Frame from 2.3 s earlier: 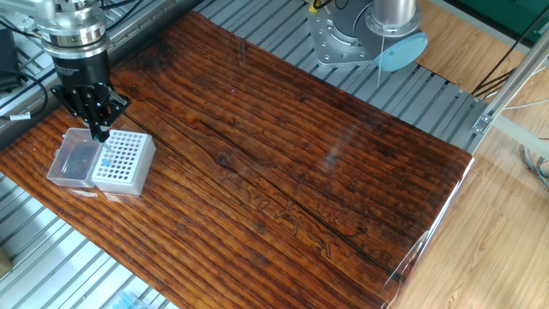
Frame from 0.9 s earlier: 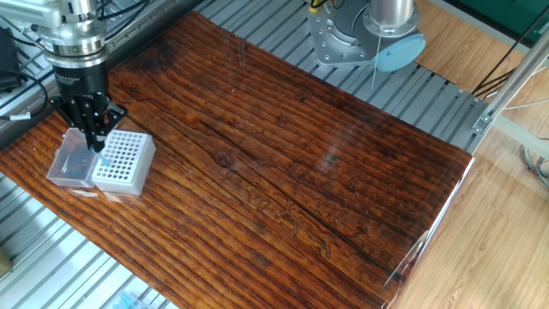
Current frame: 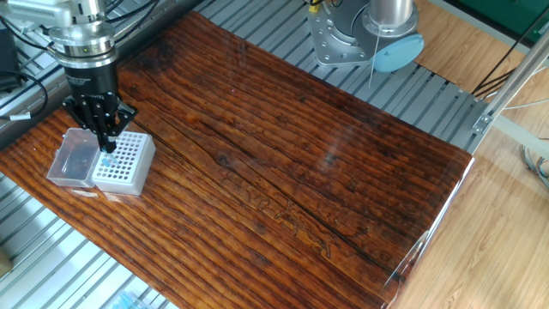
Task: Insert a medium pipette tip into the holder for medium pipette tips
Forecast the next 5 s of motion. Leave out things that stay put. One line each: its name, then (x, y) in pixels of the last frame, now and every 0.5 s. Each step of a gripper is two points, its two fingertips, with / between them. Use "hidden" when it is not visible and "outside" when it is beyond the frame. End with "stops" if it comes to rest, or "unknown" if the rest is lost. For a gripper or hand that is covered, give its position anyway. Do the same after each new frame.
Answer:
gripper: (110, 151)/(110, 151) (116, 151)/(115, 150) (117, 150)/(117, 150) (115, 151)/(115, 151) (113, 151)/(112, 151) (111, 155)/(111, 155) (111, 158)/(110, 158) (112, 160)/(111, 160) stops

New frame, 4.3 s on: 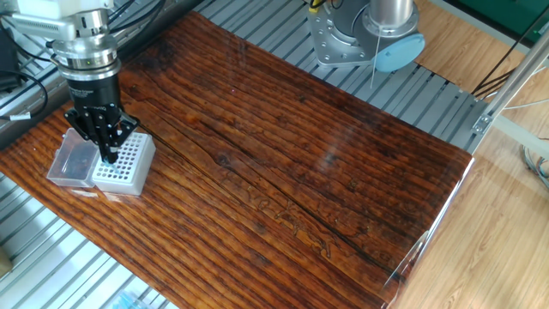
blue pipette tip: (114, 167) (115, 167) (116, 167) (116, 167) (116, 167) (117, 170) (121, 175) stops
gripper: (112, 161)/(112, 161) (113, 162)/(113, 162) (115, 162)/(115, 162) (115, 163)/(115, 163) (115, 163)/(115, 163) (122, 165)/(107, 162) (124, 166)/(106, 163) (121, 161)/(121, 161) (151, 162)/(151, 161) (153, 158)/(153, 157) (154, 157)/(154, 157)

